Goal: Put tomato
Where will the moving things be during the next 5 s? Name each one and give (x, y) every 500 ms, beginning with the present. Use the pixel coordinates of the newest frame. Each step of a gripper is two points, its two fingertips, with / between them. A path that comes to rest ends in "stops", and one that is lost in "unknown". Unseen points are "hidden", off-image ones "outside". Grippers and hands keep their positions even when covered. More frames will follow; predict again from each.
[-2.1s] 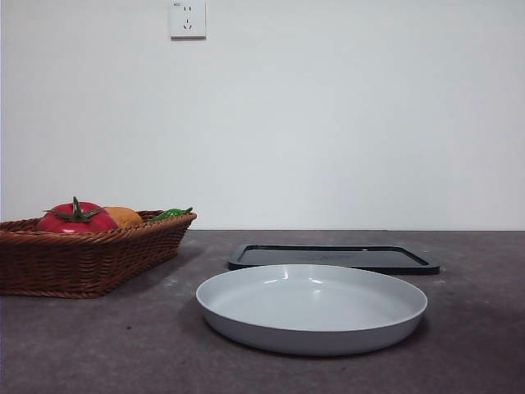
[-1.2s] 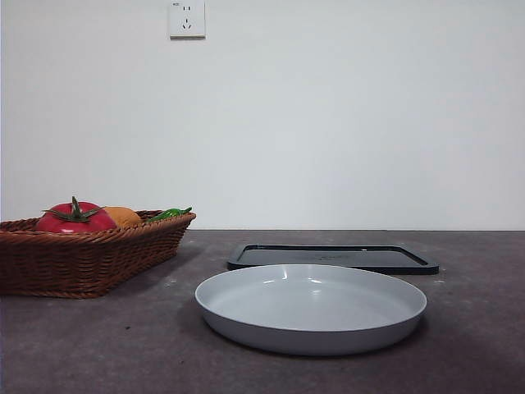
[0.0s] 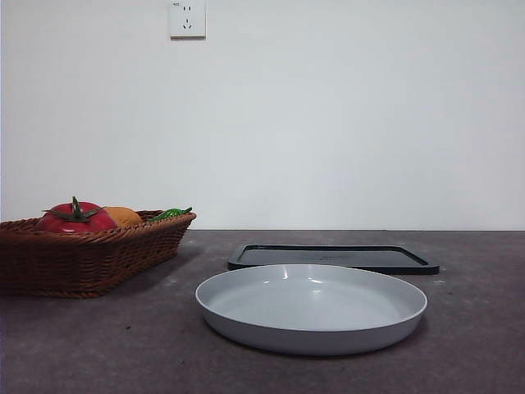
red tomato: (77, 236) (77, 236) (77, 236) (77, 236) (77, 236) (77, 236) (77, 237) (116, 178) (202, 140) (288, 227) (301, 266)
left gripper: outside outside outside (5, 60)/(58, 54) (36, 152)/(95, 147) (46, 212)/(110, 214) (45, 233)/(109, 241) (80, 181)/(144, 179) (165, 145)/(233, 133) (251, 226)/(320, 224) (266, 261)/(334, 266)

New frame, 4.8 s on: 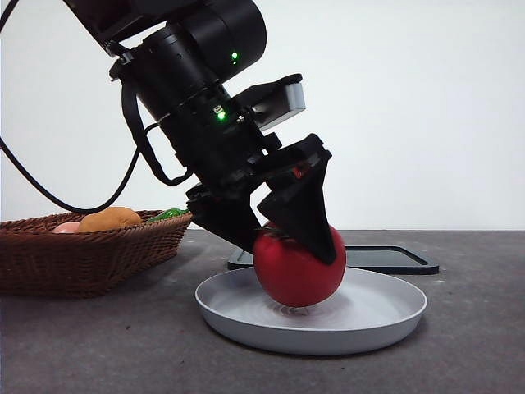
red tomato: (299, 263) (305, 270) (301, 267) (321, 267) (308, 264) (313, 269) (312, 269) (308, 267) (306, 267) (309, 269) (312, 268)
left gripper: (264, 259)/(331, 263) (268, 264)/(340, 269) (256, 241)/(325, 241) (177, 129)/(243, 121) (37, 4)/(93, 21) (0, 16)/(22, 9) (0, 16)/(17, 7) (0, 13)/(26, 4) (0, 12)/(30, 2) stops
right gripper: outside outside outside outside outside outside outside (310, 112)/(370, 153) (288, 171)/(352, 195) (274, 226)/(343, 230) (264, 268)/(339, 259)

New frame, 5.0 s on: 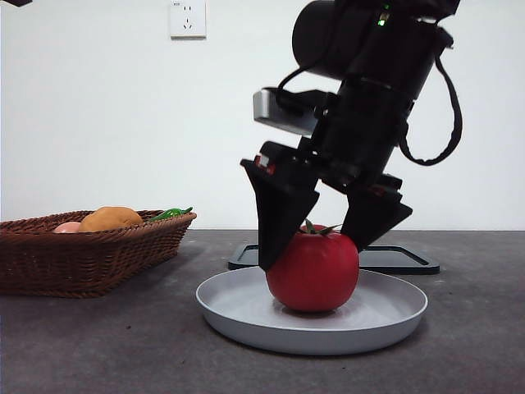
red tomato: (313, 268) (312, 242) (330, 180) (328, 221) (324, 235) stops
right gripper: (263, 270)/(339, 260) (270, 249)/(339, 233) (299, 185)/(355, 175) (302, 228)/(352, 218) (298, 243)/(348, 238) (305, 156)/(360, 160) (362, 49)/(427, 67) (425, 10)/(488, 30) (448, 0)/(509, 17) outside outside

